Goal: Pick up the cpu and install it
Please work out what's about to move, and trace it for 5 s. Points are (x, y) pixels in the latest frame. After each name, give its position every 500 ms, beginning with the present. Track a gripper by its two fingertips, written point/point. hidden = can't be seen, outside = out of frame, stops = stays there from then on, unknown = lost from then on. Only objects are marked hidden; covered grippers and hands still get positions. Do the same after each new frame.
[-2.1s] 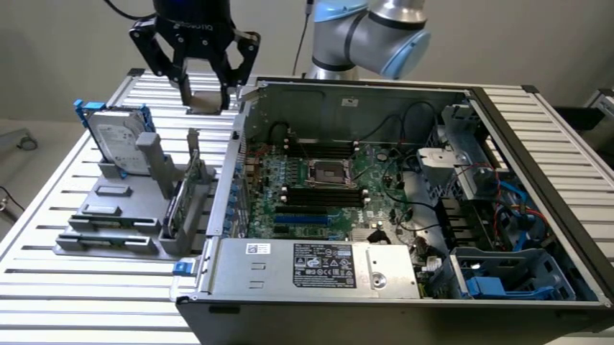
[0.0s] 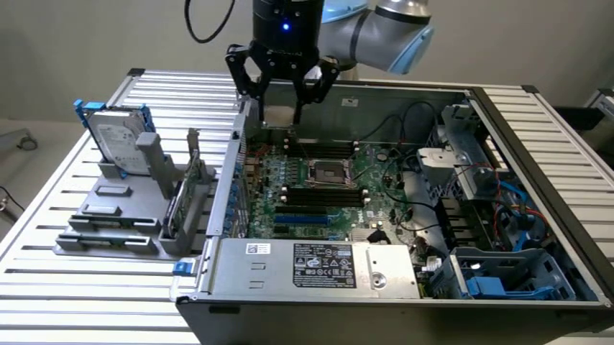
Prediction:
silver square CPU: (278, 117) (294, 119) (309, 121) (323, 123) (336, 125) (342, 127) (341, 127) (339, 130) stops
gripper: (294, 120)/(263, 117) (309, 123)/(279, 120) (323, 124)/(294, 122) (337, 126)/(309, 124) (350, 129)/(323, 126) (355, 129)/(329, 127) (353, 129)/(328, 127) (351, 132)/(326, 130) stops

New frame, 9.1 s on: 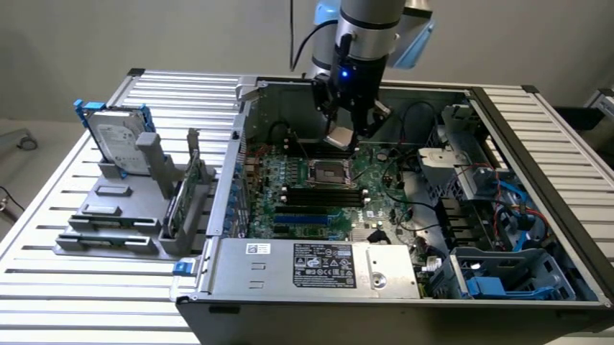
silver square CPU: (340, 138) (340, 139) (341, 141) (341, 143) (341, 145) (342, 147) (342, 148) (340, 150) (339, 151) stops
gripper: (352, 144)/(331, 132) (352, 146)/(333, 133) (352, 148)/(334, 134) (352, 150)/(335, 135) (351, 152)/(337, 137) (351, 155)/(338, 139) (350, 158)/(339, 141) (349, 159)/(338, 142) (345, 160)/(336, 143) (342, 161)/(333, 144) (340, 163)/(332, 146)

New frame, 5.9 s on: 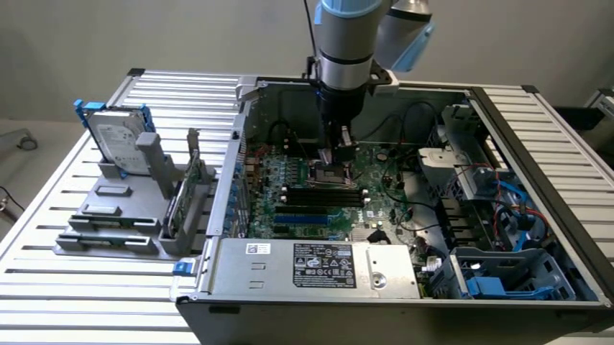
silver square CPU: (332, 155) (331, 156) (331, 157) (330, 159) (329, 160) (329, 161) (329, 163) (329, 165) stops
gripper: (336, 165)/(330, 148) (334, 166)/(329, 149) (332, 167)/(328, 149) (330, 168)/(327, 151) (330, 169)/(328, 152) (330, 171)/(329, 153) (329, 173)/(328, 155) (329, 175)/(328, 157) (328, 177)/(328, 160) stops

